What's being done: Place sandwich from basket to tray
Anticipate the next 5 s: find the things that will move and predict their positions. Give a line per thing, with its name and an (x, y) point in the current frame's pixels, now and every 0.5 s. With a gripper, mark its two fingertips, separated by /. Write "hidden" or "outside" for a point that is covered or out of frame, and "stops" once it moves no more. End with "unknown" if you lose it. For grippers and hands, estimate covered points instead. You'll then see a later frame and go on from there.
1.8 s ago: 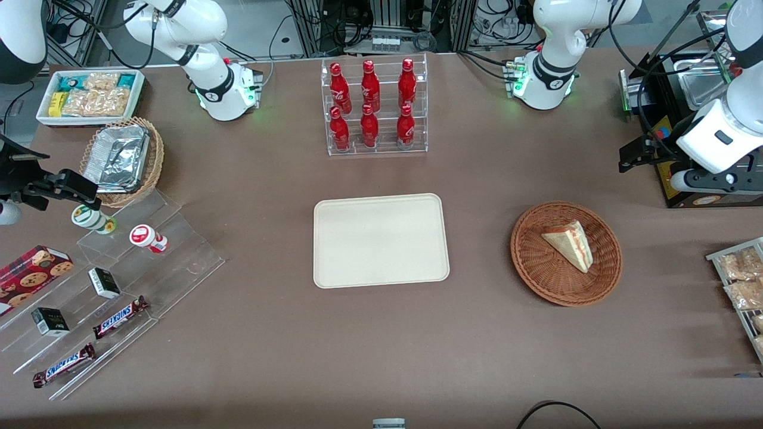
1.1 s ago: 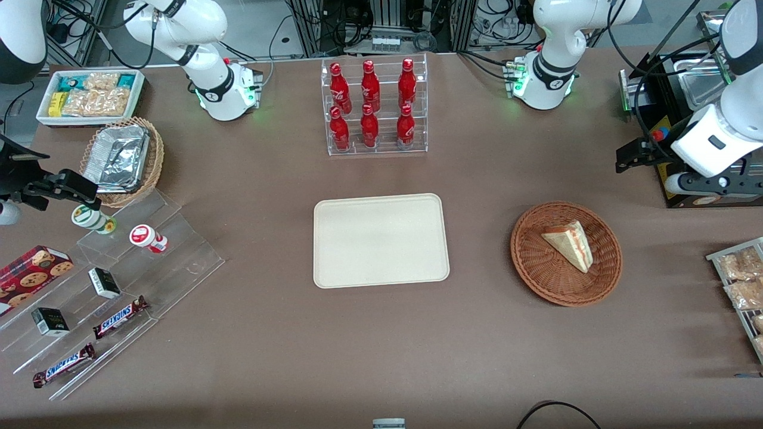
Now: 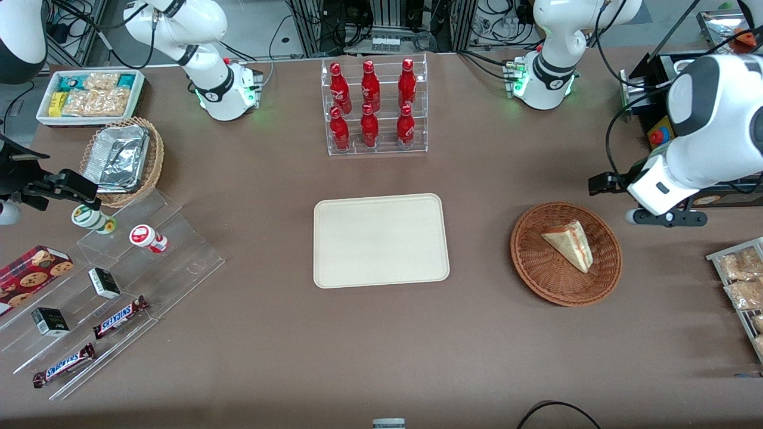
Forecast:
triangular sandwich: (570, 244) (570, 244) (570, 244) (570, 244) (570, 244) (570, 244) (570, 244) (549, 242) (526, 239) (486, 236) (431, 235)
gripper: (592, 192)/(632, 193) (579, 209)/(615, 206) (574, 224)/(606, 212) (569, 239)/(594, 220) (564, 241)/(588, 222) (557, 244)/(581, 225) (557, 244)/(575, 229) (564, 236)/(569, 233) (544, 226)/(549, 224) (479, 216)/(484, 215) (425, 216)/(431, 216)

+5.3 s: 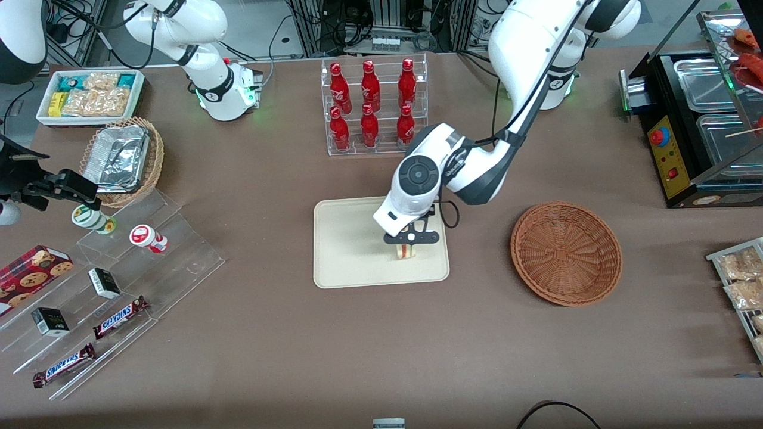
triangular sandwich: (404, 235) (388, 235) (388, 239) stops
gripper: (403, 218)/(408, 218) (387, 219)/(392, 219) (389, 225)/(394, 225) (388, 228)/(394, 228) (388, 230)/(393, 229) (382, 231)/(399, 230) (375, 231)/(406, 228) (374, 230)/(406, 227) (379, 225)/(413, 221) (394, 217)/(430, 215) (458, 215)/(498, 215)

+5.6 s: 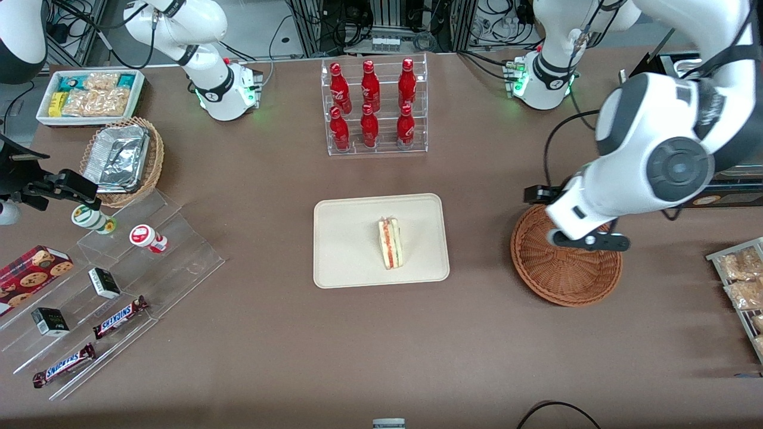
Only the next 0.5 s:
gripper: (532, 200)/(575, 203) (571, 180)/(614, 181)

